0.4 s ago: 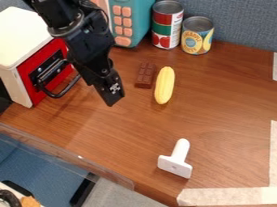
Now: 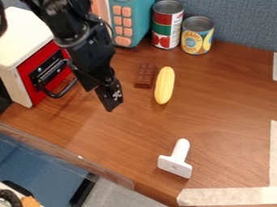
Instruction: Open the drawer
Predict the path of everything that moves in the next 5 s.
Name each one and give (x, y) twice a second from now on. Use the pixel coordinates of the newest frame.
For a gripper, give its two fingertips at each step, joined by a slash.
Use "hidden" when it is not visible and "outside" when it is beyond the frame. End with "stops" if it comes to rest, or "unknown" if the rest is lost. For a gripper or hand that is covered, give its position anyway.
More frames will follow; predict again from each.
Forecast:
red-fronted wooden drawer: (31, 66) (31, 66) (31, 66) (31, 66) (31, 66) (31, 66) (31, 66) (37, 68) (45, 71) (51, 73) (58, 76)
beige toy potato: hidden hidden hidden hidden hidden hidden hidden hidden (29, 64) (36, 67) (45, 70)
blue cloth: hidden hidden hidden hidden hidden hidden hidden hidden (35, 54) (41, 57) (48, 60)
black robot gripper: (87, 90)/(109, 110) (85, 86)/(108, 105) (82, 82)/(106, 99) (77, 78)/(101, 94) (72, 76)/(95, 92) (68, 79)/(91, 96) (66, 84)/(86, 99) (72, 90)/(81, 95) (82, 93)/(88, 96) (90, 95)/(96, 97) (100, 95)/(105, 97)

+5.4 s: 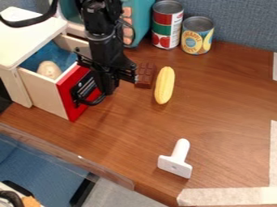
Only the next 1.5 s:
red-fronted wooden drawer: (62, 77) (67, 79) (71, 80) (73, 81)
beige toy potato: (49, 72) (55, 73) (60, 74) (61, 75)
blue cloth: (51, 61) (57, 62) (61, 64) (62, 64)
black robot gripper: (103, 92)/(109, 94) (110, 95)/(116, 96) (117, 97)/(123, 98) (114, 92)/(129, 97)

